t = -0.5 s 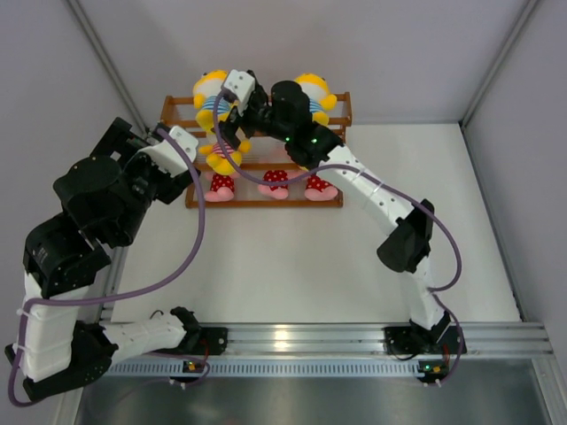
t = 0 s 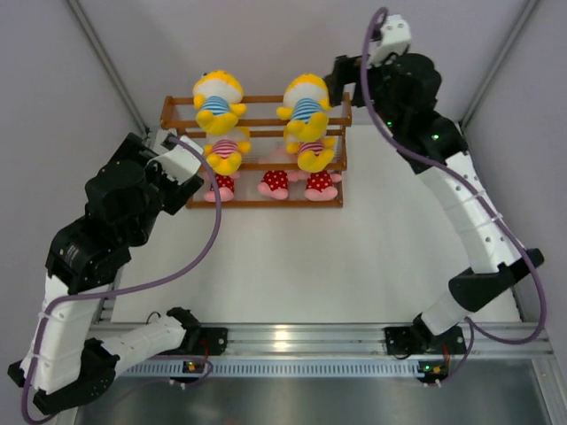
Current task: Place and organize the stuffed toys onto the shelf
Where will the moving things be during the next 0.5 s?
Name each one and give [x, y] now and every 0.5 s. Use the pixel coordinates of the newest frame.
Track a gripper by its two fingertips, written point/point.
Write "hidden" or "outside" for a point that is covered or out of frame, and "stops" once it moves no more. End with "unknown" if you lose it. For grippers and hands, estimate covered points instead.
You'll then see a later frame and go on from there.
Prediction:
robot's left gripper: [135, 150]/[175, 176] [159, 214]/[189, 232]
robot's right gripper: [325, 77]/[364, 68] [413, 178]/[445, 190]

